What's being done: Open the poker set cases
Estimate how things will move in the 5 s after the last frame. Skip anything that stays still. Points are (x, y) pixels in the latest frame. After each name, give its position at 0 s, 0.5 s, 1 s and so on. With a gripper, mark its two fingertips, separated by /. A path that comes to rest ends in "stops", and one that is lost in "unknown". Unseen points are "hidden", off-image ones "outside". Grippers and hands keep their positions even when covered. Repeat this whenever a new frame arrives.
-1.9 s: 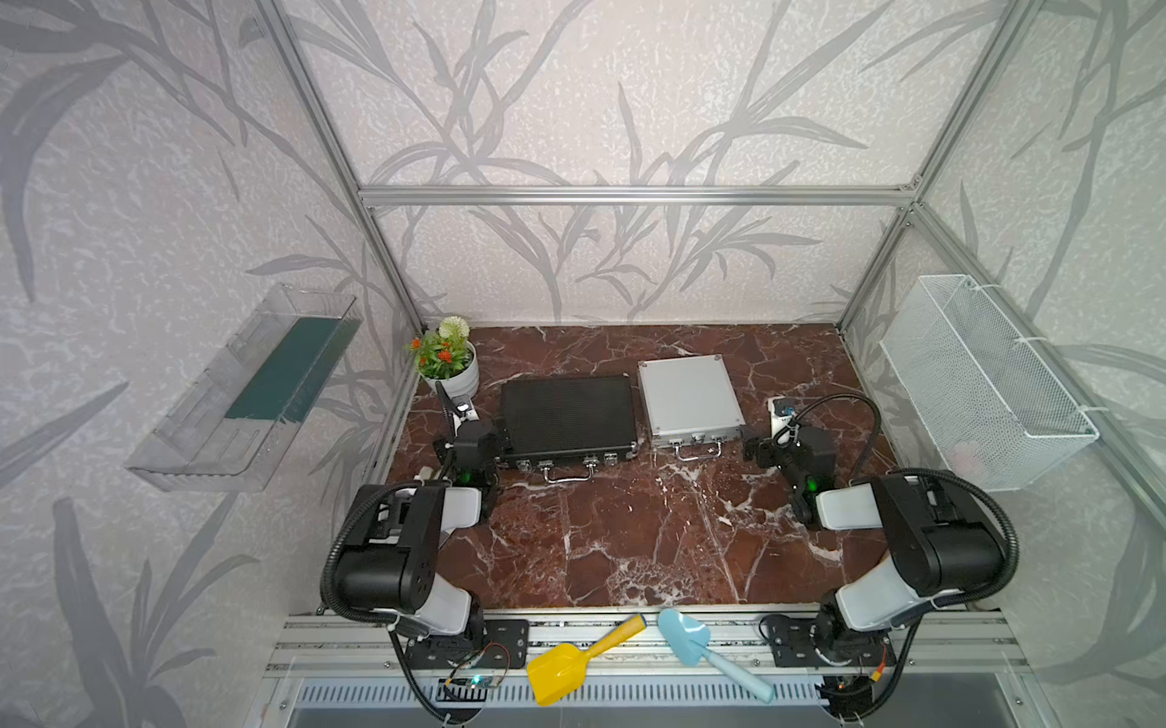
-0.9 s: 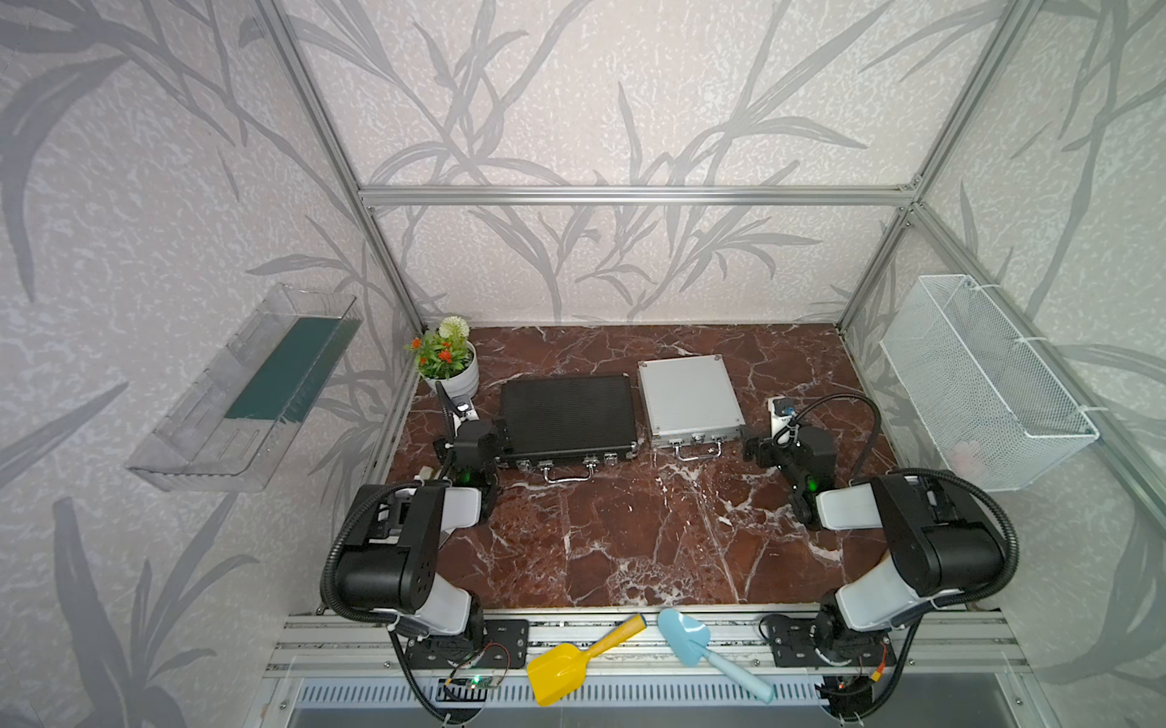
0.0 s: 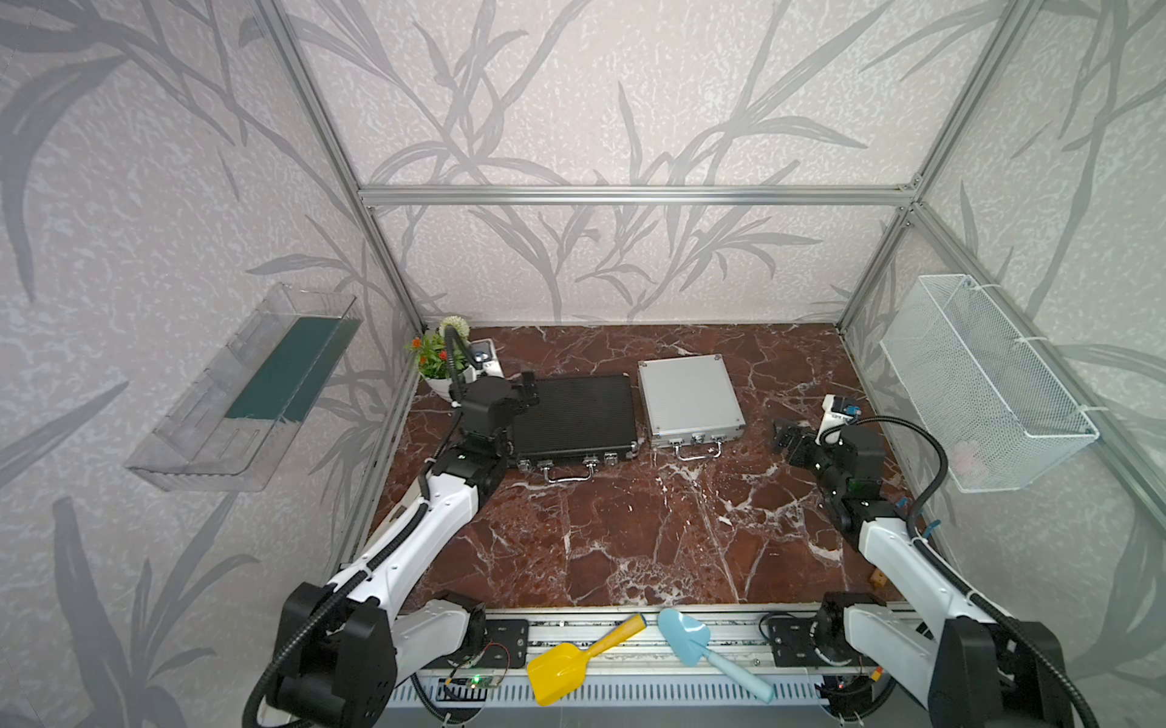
small silver poker case: (691, 402) (691, 402) (691, 402) (691, 402) (691, 402) (691, 402) (691, 402) (691, 402) (692, 402) (705, 406) (726, 416)
left gripper: (527, 373)/(537, 395) (627, 380)/(635, 400) (655, 396)/(657, 418) (673, 402)/(671, 425) (674, 400)/(671, 423) (676, 399)/(672, 420) (680, 399)/(676, 420) (678, 398)/(674, 418) (676, 397)/(670, 416) (684, 398)/(679, 417) (699, 405)/(693, 423)
right gripper: (776, 448)/(778, 428) (752, 448)/(749, 431) (747, 438)/(743, 423) (753, 427)/(761, 409) (746, 426)/(746, 409) (740, 424)/(732, 409) (740, 424)/(732, 409) (740, 424)/(732, 409) (742, 426)/(734, 411) (754, 435)/(747, 420) (772, 449)/(766, 434)

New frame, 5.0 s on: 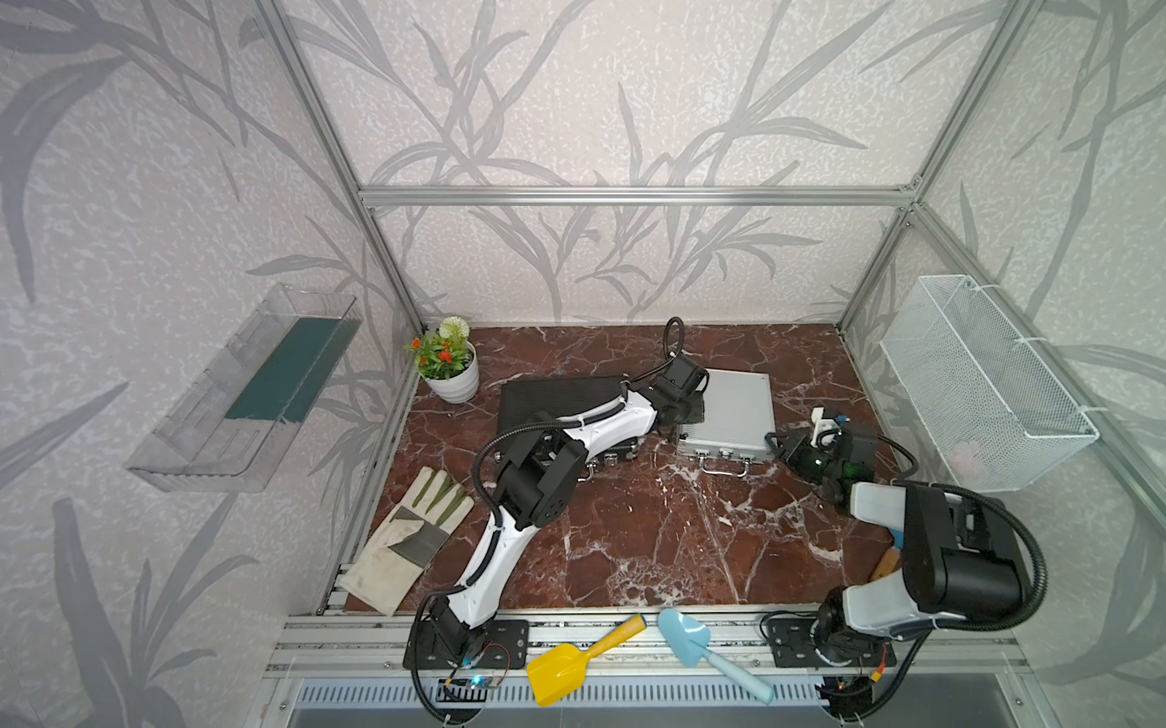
left gripper: (700, 406)/(694, 424) (707, 417)/(703, 435) (701, 426)/(698, 446) (703, 427)/(699, 446) (705, 428)/(701, 446) (705, 428)/(701, 446) (698, 428)/(695, 447) (709, 433)/(703, 454) (729, 437)/(721, 458) (732, 436)/(728, 455) (732, 438)/(732, 455)
right gripper: (772, 450)/(767, 435) (783, 460)/(778, 444) (776, 480)/(776, 468) (757, 484)/(760, 471) (746, 476)/(750, 464) (748, 483)/(754, 469) (751, 482)/(755, 468) (758, 475)/(758, 461) (764, 467)/(760, 450) stops

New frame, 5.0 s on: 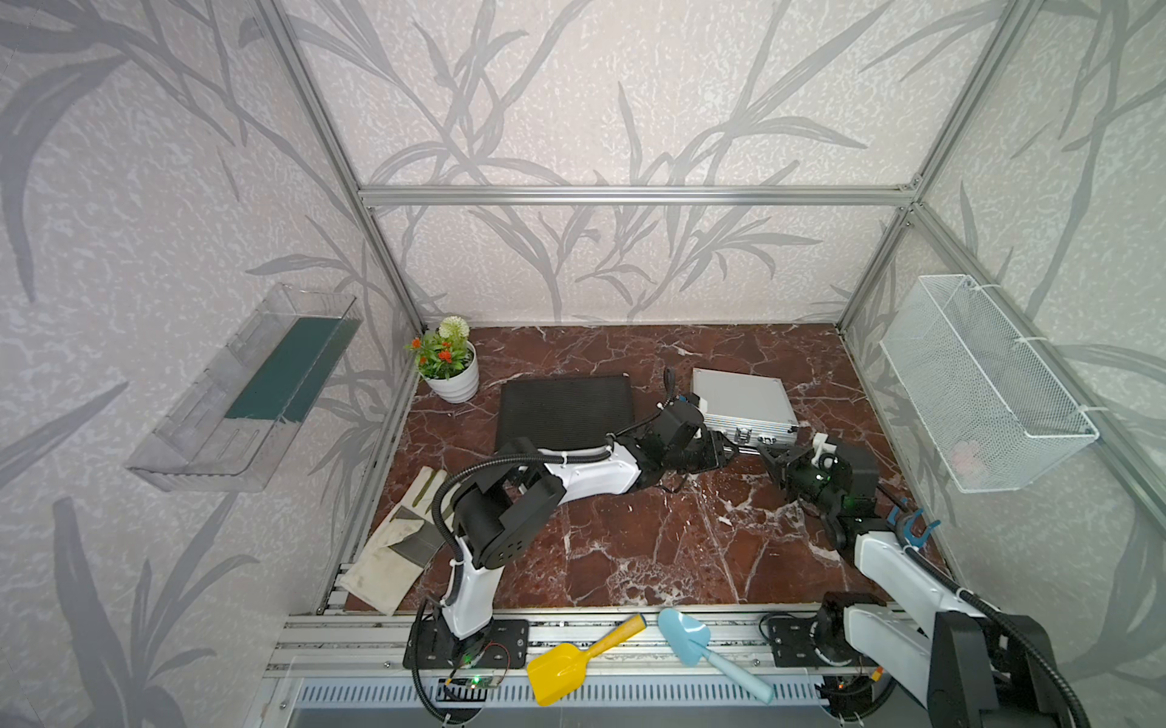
right gripper: (767, 462)/(762, 446) (767, 461)/(762, 445) (767, 457)/(763, 440) (768, 453)/(765, 437) (768, 450)/(765, 435) (763, 448)/(760, 433) (752, 447)/(747, 431) (741, 443)/(738, 427) (742, 440)/(739, 424) stops

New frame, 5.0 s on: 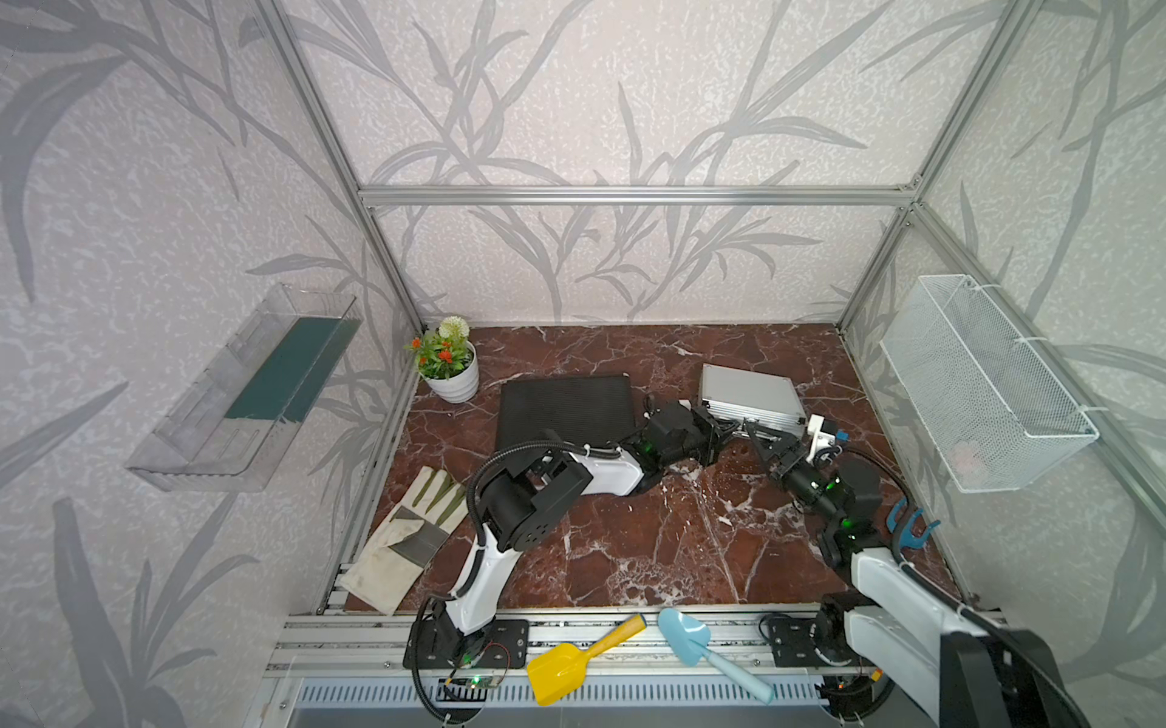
left gripper: (736, 424)/(732, 437) (736, 424)/(732, 437) (736, 424)/(732, 437) (736, 424)/(732, 435) (736, 420)/(731, 431) (736, 419)/(731, 430) (736, 419)/(731, 430) (729, 429)/(724, 441) (723, 442)/(717, 454) (720, 449)/(714, 460) (721, 450)/(714, 463)
right gripper: (751, 439)/(747, 422) (744, 445)/(745, 431) (743, 435)/(743, 420) (747, 428)/(745, 413) (751, 424)/(749, 409) (754, 420)/(752, 406) (754, 420)/(752, 406) (762, 441)/(759, 427) (771, 454)/(767, 439) stops

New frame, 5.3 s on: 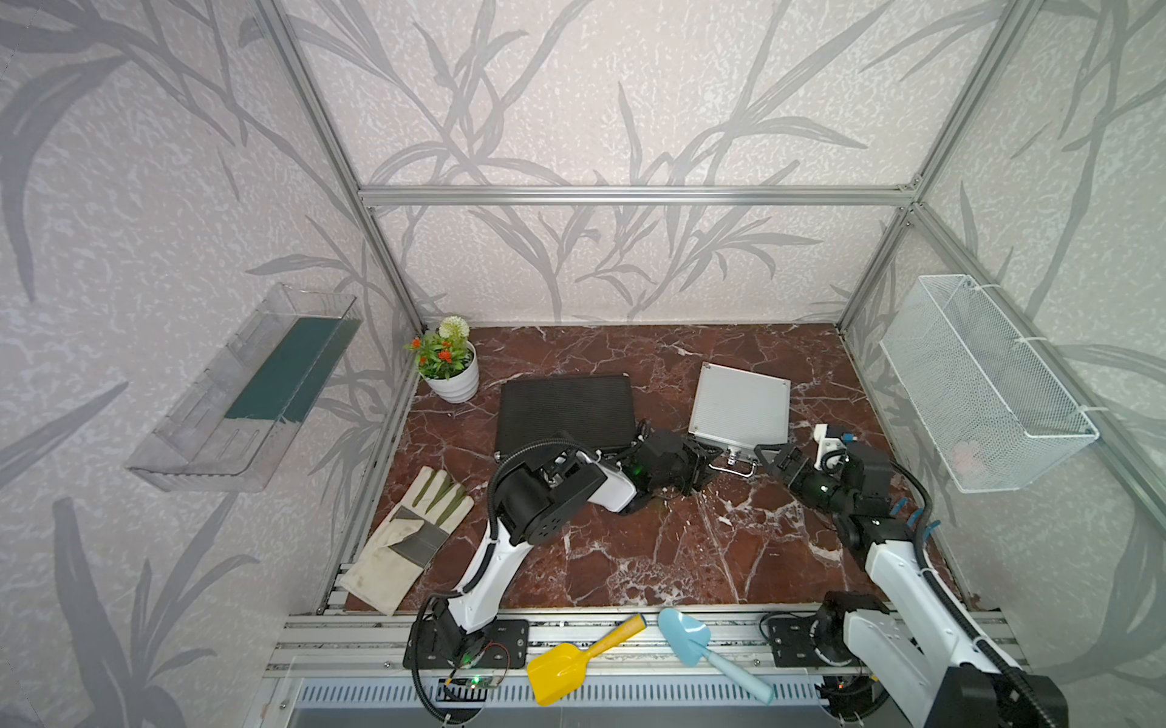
left gripper: (722, 450)/(714, 466) (715, 435)/(705, 461) (697, 423)/(689, 448) (672, 410)/(670, 432) (670, 409)/(668, 431) (669, 409)/(667, 431) (669, 409)/(667, 431) (678, 402)/(679, 424) (687, 395)/(691, 417) (695, 404)/(693, 425) (698, 406)/(694, 428)
right gripper: (762, 462)/(756, 446) (738, 465)/(736, 449) (723, 466)/(722, 451) (715, 463)/(717, 449) (713, 461)/(714, 448) (711, 460)/(712, 448) (709, 462)/(711, 448) (743, 459)/(742, 441) (778, 455)/(772, 435) (779, 461)/(774, 444) (780, 461)/(774, 447)

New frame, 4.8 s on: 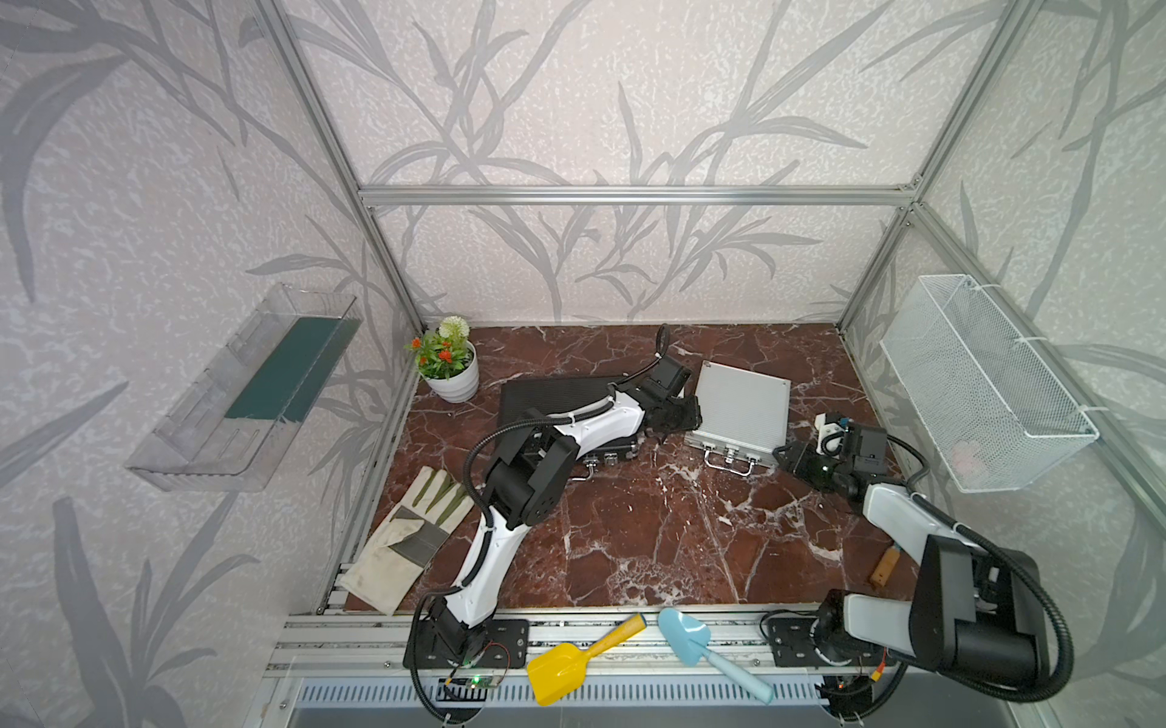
left gripper: (698, 406)/(694, 428) (698, 406)/(694, 428) (698, 406)/(694, 428) (701, 410)/(697, 432) (703, 411)/(700, 433) (707, 393)/(705, 415) (709, 368)/(709, 386) (714, 364)/(712, 380) (716, 365)/(714, 380) stops
right gripper: (780, 464)/(774, 450) (780, 457)/(774, 444) (782, 455)/(776, 442) (787, 458)/(782, 445) (793, 457)/(787, 444) (800, 439)/(794, 426) (807, 417)/(802, 402) (809, 409)/(803, 395) (808, 408)/(801, 394) stops

